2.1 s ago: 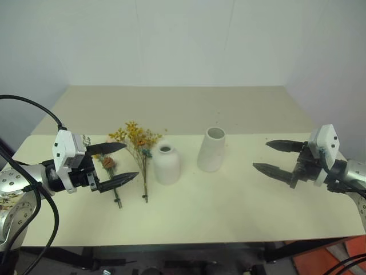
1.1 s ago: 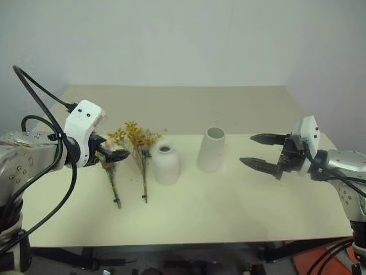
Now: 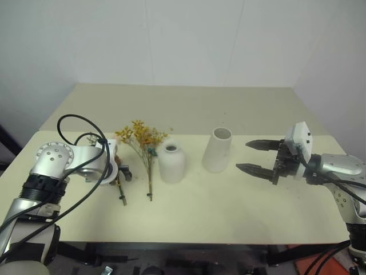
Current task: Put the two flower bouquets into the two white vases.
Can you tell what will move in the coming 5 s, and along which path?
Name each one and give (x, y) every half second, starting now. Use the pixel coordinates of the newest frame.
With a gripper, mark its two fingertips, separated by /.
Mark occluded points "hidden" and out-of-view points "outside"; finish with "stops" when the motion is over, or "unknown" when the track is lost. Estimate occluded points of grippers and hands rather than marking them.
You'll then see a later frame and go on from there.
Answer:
dried bouquet with pinecone: (110, 164) (112, 164) (115, 158) (99, 135) (103, 87) (145, 38) (204, 43) (227, 52) (239, 72) (231, 115) (227, 114)
left gripper: (106, 174)/(129, 179) (113, 177)/(131, 180) (114, 175)/(118, 175) (99, 159)/(102, 159) (109, 120)/(112, 122) (151, 78)/(154, 80) (200, 84)/(203, 86) (223, 93)/(226, 95) (230, 104)/(235, 109) (215, 107)/(230, 125) (171, 113)/(190, 125)
right gripper: (245, 144)/(236, 165) (248, 143)/(238, 163) (248, 142)/(237, 163) (248, 143)/(238, 164) (249, 144)/(239, 164) (251, 143)/(239, 163) (246, 136)/(232, 156) (248, 131)/(232, 147) (248, 131)/(232, 147) (249, 132)/(232, 148) (243, 136)/(230, 157)

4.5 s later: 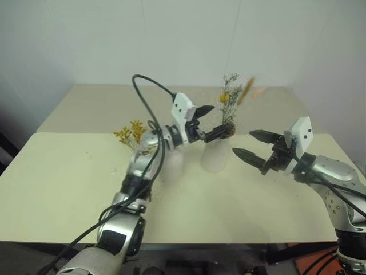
dried bouquet with pinecone: (231, 115) (227, 114) (223, 114) (221, 113) (221, 113) (221, 113) (221, 113) (221, 113) (221, 113) (223, 114) (225, 114)
yellow flower bouquet: (145, 152) (145, 152) (144, 152) (142, 152) (142, 152) (142, 152) (141, 152) (138, 151) (142, 136) (150, 84) (157, 45)
left gripper: (215, 107)/(230, 125) (171, 113)/(190, 125) (133, 123)/(155, 131) (123, 145)/(145, 161) (132, 157)/(150, 173) (136, 165)/(154, 179) (139, 169)/(154, 177) (138, 170)/(142, 172) (136, 156)/(139, 158) (156, 116)/(159, 118) (172, 89)/(175, 91)
right gripper: (249, 132)/(232, 148) (243, 136)/(230, 157) (238, 140)/(228, 164) (232, 144)/(224, 168) (224, 151)/(218, 176) (218, 157)/(214, 183) (216, 155)/(212, 182) stops

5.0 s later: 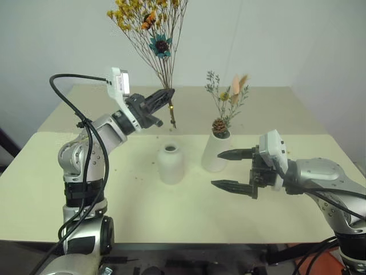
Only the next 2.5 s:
yellow flower bouquet: (157, 45) (164, 56) (170, 67) (173, 85) (170, 120) (172, 119)
left gripper: (172, 89)/(175, 91) (173, 104)/(176, 106) (175, 118)/(178, 120) (169, 128)/(179, 134) (152, 135)/(172, 153) (147, 160)/(157, 184)
right gripper: (217, 156)/(211, 182) (218, 155)/(211, 181) (218, 155)/(211, 181) (219, 153)/(213, 179) (226, 150)/(219, 176) (240, 152)/(231, 175)

